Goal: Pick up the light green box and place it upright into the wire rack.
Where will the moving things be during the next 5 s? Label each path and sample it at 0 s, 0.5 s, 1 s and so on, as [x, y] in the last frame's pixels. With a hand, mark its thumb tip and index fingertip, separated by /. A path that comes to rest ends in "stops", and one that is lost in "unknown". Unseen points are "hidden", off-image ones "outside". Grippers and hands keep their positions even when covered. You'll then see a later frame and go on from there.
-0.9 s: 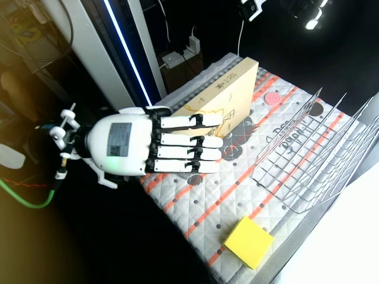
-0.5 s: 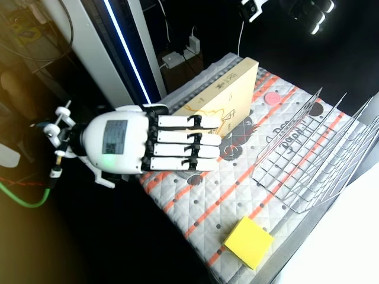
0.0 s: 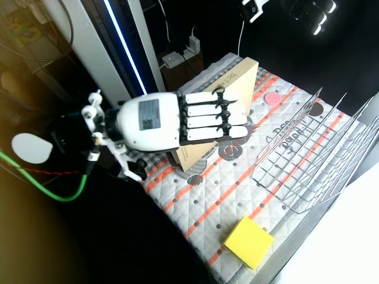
pale cream book-shaped box: [212, 112] [214, 114] [212, 112] [224, 102] [249, 83] [277, 70] [293, 82] [309, 94] [307, 94] [303, 90] [296, 80]
left white robot hand: [187, 106]/[238, 95] [193, 114]/[243, 112] [191, 113]/[223, 116] [201, 102]/[229, 105] [223, 80]/[257, 82] [258, 66]/[296, 65] [274, 77]/[313, 77] [290, 89]/[329, 89] [287, 89]/[326, 89] [283, 85]/[322, 86] [276, 77]/[316, 77]
right white robot hand: [295, 15]/[315, 33] [296, 15]/[317, 35] [295, 15]/[315, 35] [294, 15]/[315, 35] [294, 16]/[314, 37] [294, 16]/[314, 36] [295, 16]/[314, 34] [295, 15]/[314, 32] [294, 14]/[313, 28] [293, 13]/[312, 25] [292, 13]/[310, 26]

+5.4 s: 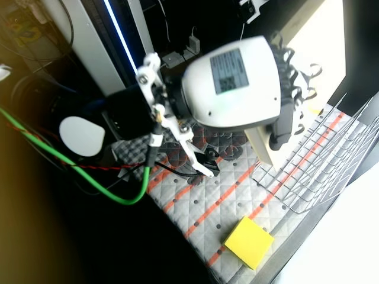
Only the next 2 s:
pale cream book-shaped box: [290, 73] [295, 98] [297, 111] [300, 124] [302, 131]
left white robot hand: [270, 70]/[312, 70] [277, 94]/[313, 99] [280, 106]/[315, 112] [275, 97]/[336, 85] [220, 84]/[292, 71]

